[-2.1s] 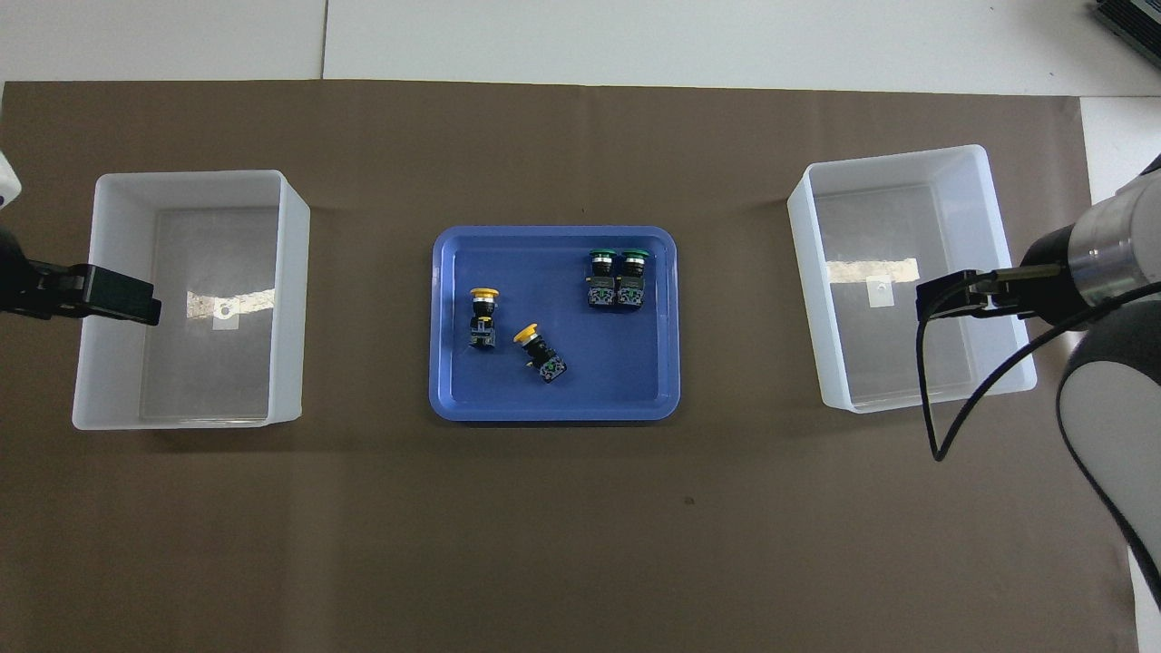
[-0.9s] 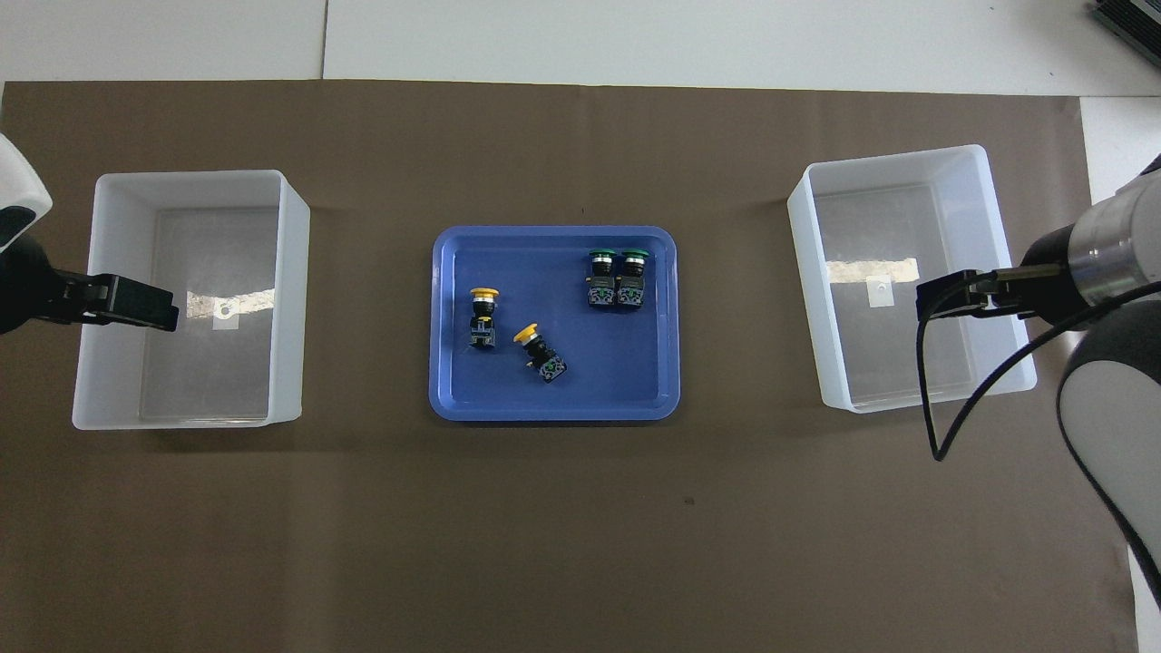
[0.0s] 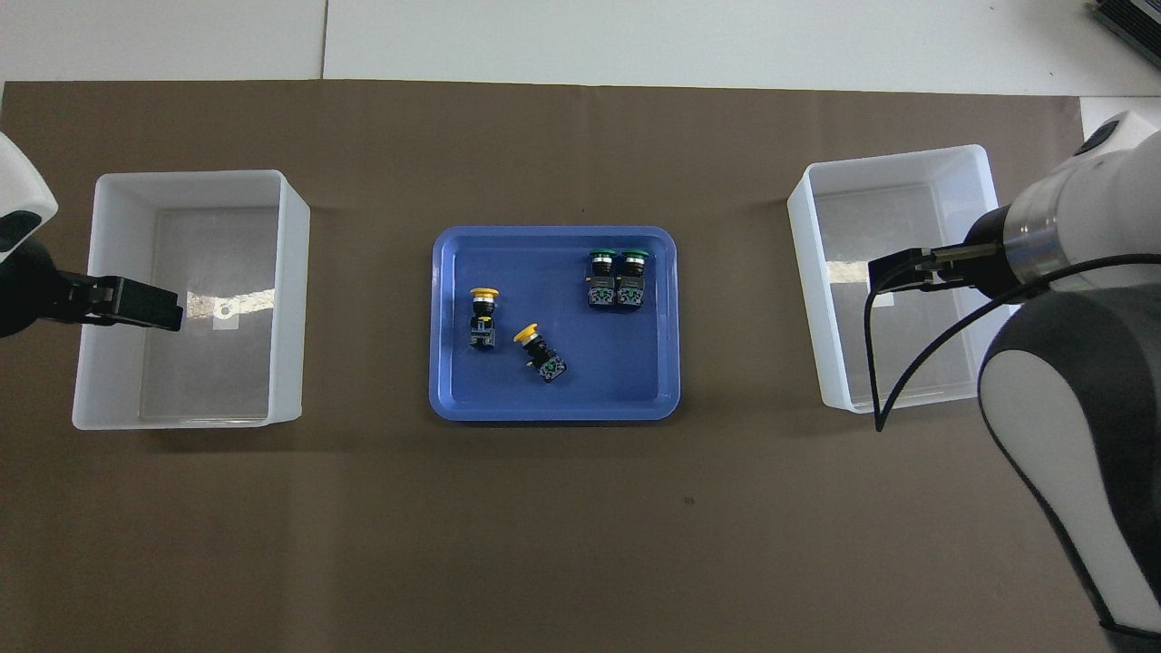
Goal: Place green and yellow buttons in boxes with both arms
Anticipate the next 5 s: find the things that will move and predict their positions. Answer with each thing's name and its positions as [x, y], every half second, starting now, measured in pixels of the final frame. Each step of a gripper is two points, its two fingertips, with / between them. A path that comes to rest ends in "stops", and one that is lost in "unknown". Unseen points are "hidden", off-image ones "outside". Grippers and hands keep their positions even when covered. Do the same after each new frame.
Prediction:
yellow push button: [483, 317] [483, 317] [483, 317] [483, 317] [483, 317] [483, 317] [483, 317] hidden hidden hidden [261, 223]
green push button: [631, 278] [631, 278] [631, 278] [631, 278] [631, 278] [631, 278] [631, 278] [633, 271] [642, 254] hidden [888, 213]
robot's left gripper: [179, 309]/[80, 306] [244, 283]/[150, 294] [311, 289]/[233, 301] [402, 291]/[333, 305] [431, 304]/[376, 315] [493, 325]/[442, 337] [512, 333]/[467, 343] [502, 335]/[473, 341] [497, 334]/[477, 338] [479, 308]/[456, 314] [349, 254]/[325, 266]
robot's right gripper: [879, 258]/[796, 260] [784, 233]/[713, 231] [711, 236]/[655, 232] [666, 234]/[625, 229] [659, 250]/[618, 245] [659, 257]/[623, 254] [651, 261]/[622, 258] [652, 243]/[625, 240] [754, 209]/[724, 205] [885, 184]/[854, 185] [926, 191]/[896, 194]

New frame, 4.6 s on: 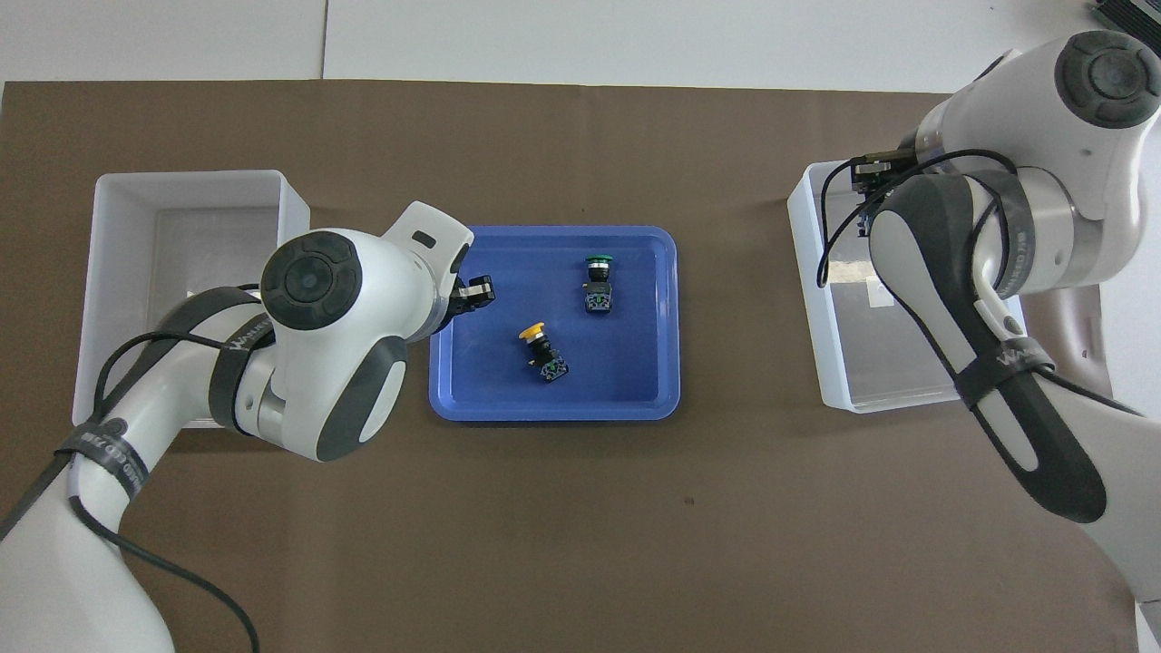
yellow push button: hidden [261, 223] [218, 274] [196, 313] [221, 320] stops
green push button: [873, 205] [894, 216] [885, 217] [878, 218] [878, 219] [878, 219] [878, 219] [878, 219] hidden hidden [878, 219]
robot's left gripper: [448, 292]/[424, 299] [293, 248]/[270, 262] [177, 297]/[154, 309] [212, 340]/[189, 342] [228, 337]/[187, 339] [212, 291]/[137, 301] [341, 264]/[268, 297] [478, 276]/[418, 322] [567, 331]/[515, 371] [575, 340]/[529, 375] [560, 349]/[538, 365]
robot's right gripper: [915, 181]/[883, 184] [916, 196]/[887, 199] [903, 195]/[876, 198] [910, 190]/[863, 195] [963, 179]/[891, 185] [992, 204]/[908, 205] [1000, 254]/[915, 255] [989, 255]/[904, 258] [917, 235]/[836, 238] [791, 219]/[718, 222] [729, 222]/[660, 223]

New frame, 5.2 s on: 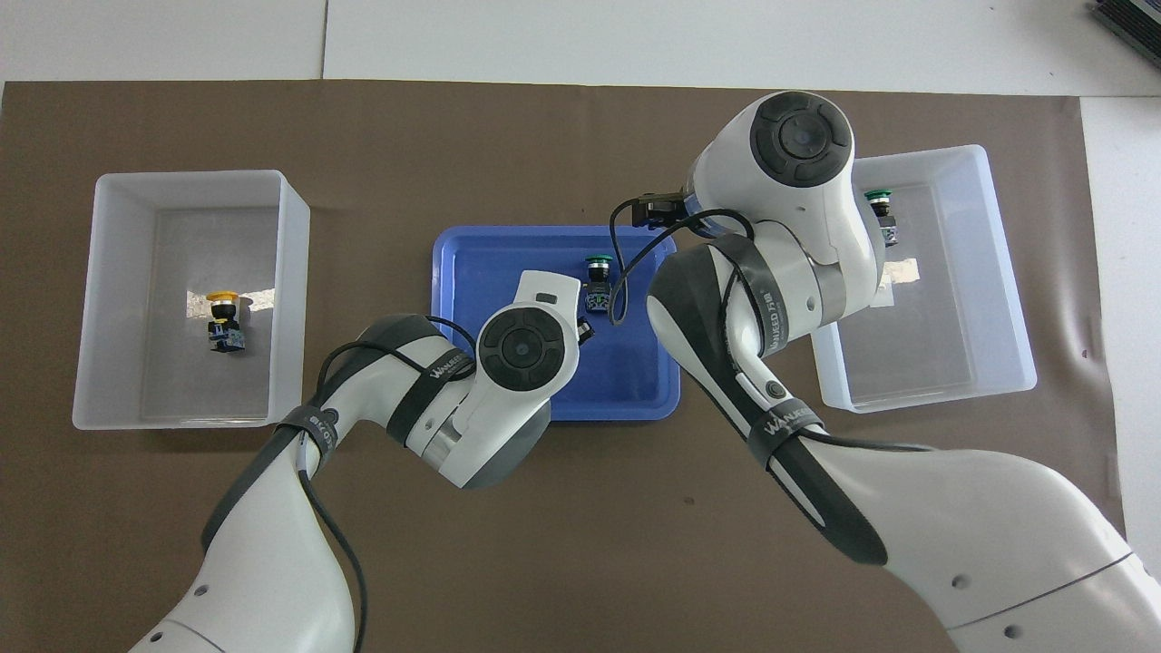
yellow push button: hidden [421, 299] [321, 285] [163, 308] [191, 343] [198, 350] stops
green push button: [599, 283] [599, 283] hidden hidden hidden [698, 225] [841, 213] [911, 214] stops
robot's left gripper: [550, 337]/[528, 352] [443, 301]/[416, 317] [276, 287]/[246, 301] [181, 317]/[151, 325] [204, 352]/[176, 356] [212, 353]/[153, 361] [199, 307]/[128, 312] [249, 328]/[169, 328] [231, 338]/[144, 339] [181, 313]/[81, 316] [169, 300]/[69, 302]
robot's right gripper: [709, 218]/[641, 217] [671, 229]/[606, 227] [629, 259]/[566, 259] [626, 280]/[573, 281] [627, 262]/[600, 263] [762, 213]/[729, 211] [884, 204]/[852, 206] [931, 221]/[902, 226] [940, 214]/[911, 221] [927, 215]/[899, 221] [939, 209]/[883, 222]

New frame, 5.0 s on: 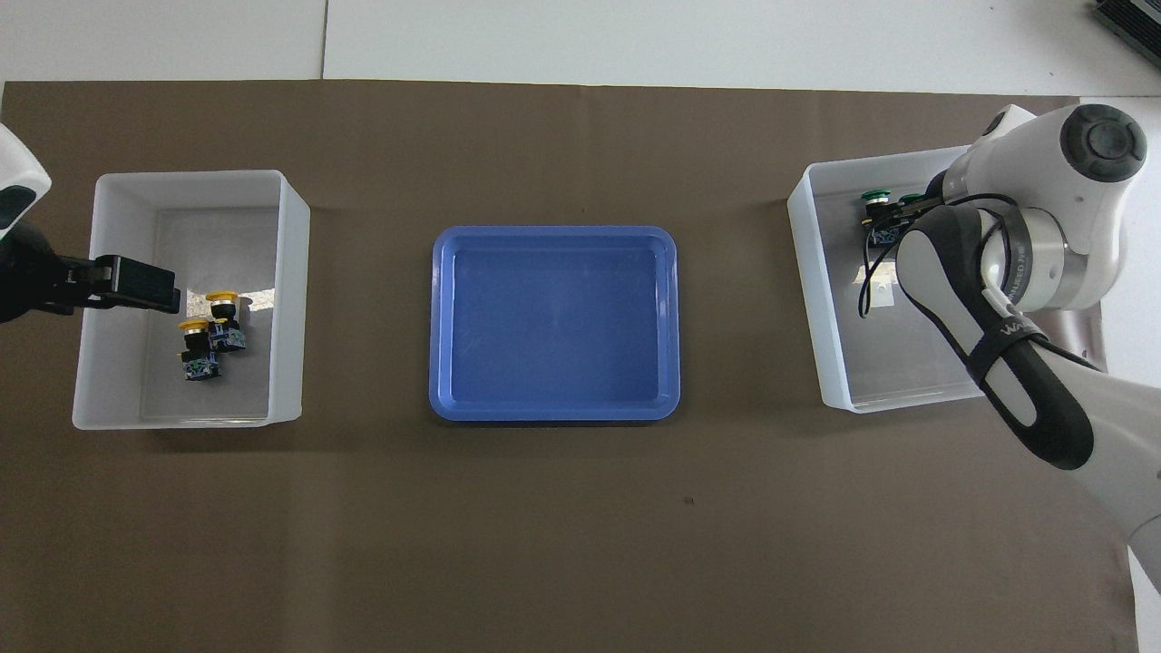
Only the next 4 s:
robot's right gripper: [939, 209]/[883, 222] [959, 196]/[889, 204] [1026, 212]/[940, 208] [1025, 265]/[932, 258] [1034, 289]/[938, 287] [1033, 280]/[938, 283] [1034, 272]/[938, 272] [1025, 272]/[929, 273] [1043, 275]/[947, 274]

